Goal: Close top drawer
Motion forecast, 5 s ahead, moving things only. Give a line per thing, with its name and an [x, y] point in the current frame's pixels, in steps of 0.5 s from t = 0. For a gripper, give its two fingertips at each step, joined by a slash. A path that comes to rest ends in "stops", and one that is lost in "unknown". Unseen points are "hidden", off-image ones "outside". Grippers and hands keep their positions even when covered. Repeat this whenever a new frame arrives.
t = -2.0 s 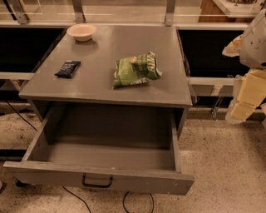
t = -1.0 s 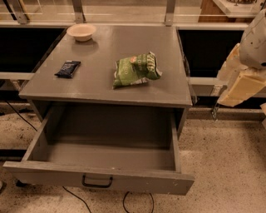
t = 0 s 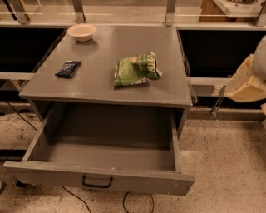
robot gripper with yellow fingers: [224, 92]/[226, 96] [238, 113]/[239, 117] [244, 127]/[245, 131] [245, 132]/[246, 136] outside outside [248, 206]/[249, 211] outside outside outside [192, 210]/[193, 211]

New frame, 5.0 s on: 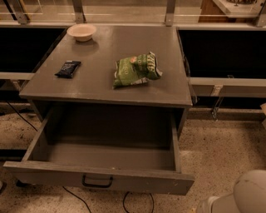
gray drawer with black handle: [104, 148] [104, 148] [104, 148] [104, 148] [105, 146] [105, 142] [106, 136] [107, 132] [108, 129] [108, 127] [109, 125]
robot gripper with yellow fingers: [192, 210]/[193, 211] [185, 209]/[186, 211] [167, 208]/[168, 211] [155, 205]/[156, 210] [146, 198]/[148, 202] [138, 187]/[140, 190] [130, 171]/[132, 173] [125, 161]/[127, 164] [122, 150]/[124, 153] [122, 149]/[124, 152] [122, 146]/[124, 149]

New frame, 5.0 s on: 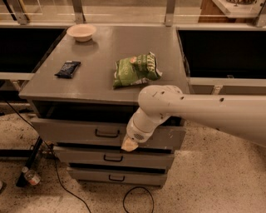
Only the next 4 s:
robot gripper with yellow fingers: [122, 146]/[124, 149] [119, 140]/[121, 143] [118, 139]/[121, 141] [120, 140]/[122, 143] [124, 146]/[126, 149] [138, 161]/[140, 164] [143, 166]/[145, 169] [144, 164]/[144, 170] [145, 162]/[144, 170]

